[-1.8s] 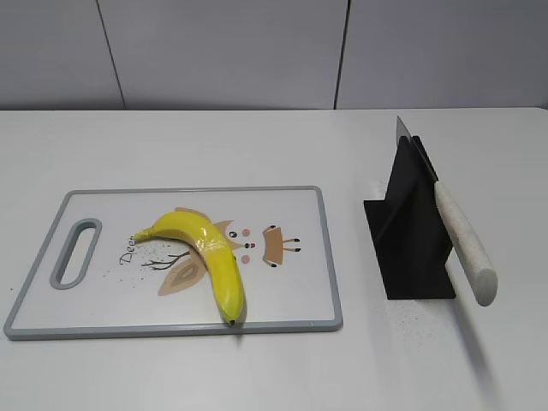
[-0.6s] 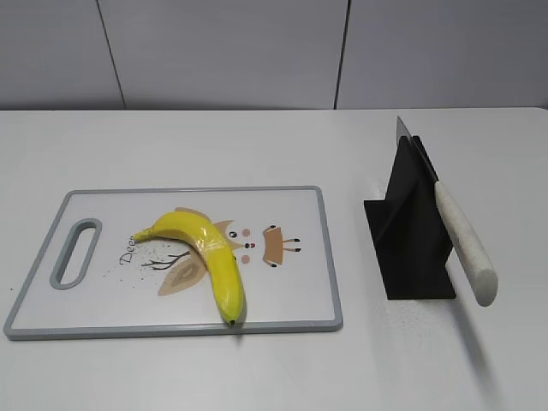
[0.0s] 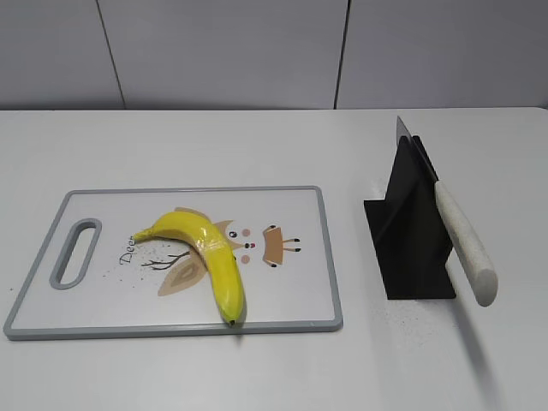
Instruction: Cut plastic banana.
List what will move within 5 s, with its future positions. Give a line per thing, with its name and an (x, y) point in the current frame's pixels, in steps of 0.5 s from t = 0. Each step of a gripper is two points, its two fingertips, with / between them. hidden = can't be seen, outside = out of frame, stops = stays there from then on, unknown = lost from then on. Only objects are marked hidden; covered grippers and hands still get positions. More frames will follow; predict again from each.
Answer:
knife with white handle: (440, 200) (440, 200) (440, 200) (440, 201) (440, 201) (449, 190) (471, 123) (391, 83) (309, 108) (250, 157) (231, 161)
robot's left gripper: outside outside outside outside outside outside outside outside outside (89, 127)/(100, 187) (140, 166)/(142, 189)
robot's right gripper: outside outside (475, 242)/(544, 233) (430, 270)/(489, 267) (446, 280)/(465, 281) (451, 252)/(471, 254) (474, 172)/(495, 174) (445, 105)/(460, 99) (390, 134)/(393, 123) (335, 161)/(331, 150) (319, 158)/(315, 147)

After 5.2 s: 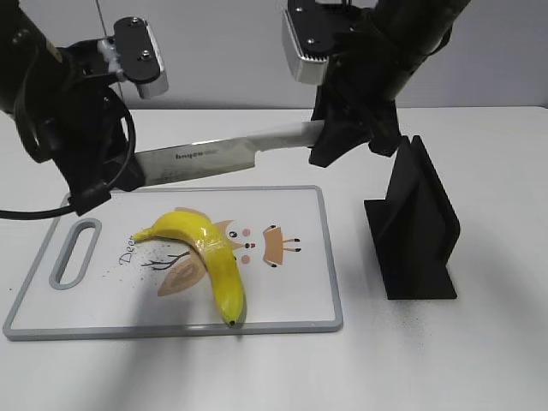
knife with white handle: (228, 157) (231, 220) (233, 228) (231, 179) (231, 143) (249, 141) (290, 76) (380, 62) (454, 114) (461, 121) (463, 133)
robot's left gripper: (143, 179)/(143, 181) (162, 247)/(162, 248) (166, 253)/(166, 254) (147, 203)/(147, 204) (133, 170)/(133, 185) (141, 78)/(152, 139) (9, 36)/(58, 70) outside outside outside outside
robot's right gripper: (315, 163)/(312, 152) (316, 221)/(313, 212) (317, 235)/(315, 225) (319, 176)/(317, 164) (320, 150)/(318, 138) (331, 143)/(330, 131) (338, 101)/(346, 95) (398, 87)/(412, 86) (468, 147)/(486, 148) (473, 160)/(492, 162) (476, 161)/(494, 163)

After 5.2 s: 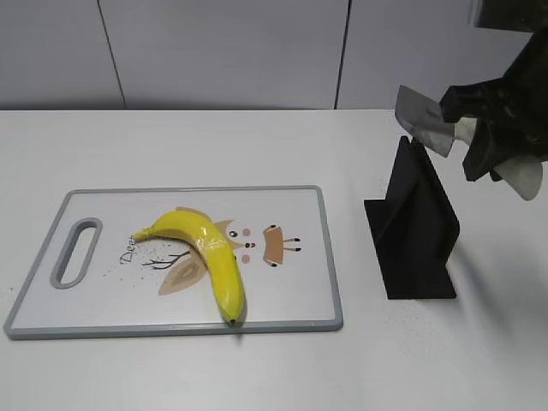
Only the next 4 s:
knife with white handle: (462, 139) (451, 173) (438, 197) stops
robot's right gripper: (474, 172)/(493, 173) (465, 207)/(483, 208) (439, 213)/(496, 217) (497, 208)/outside outside outside outside stops

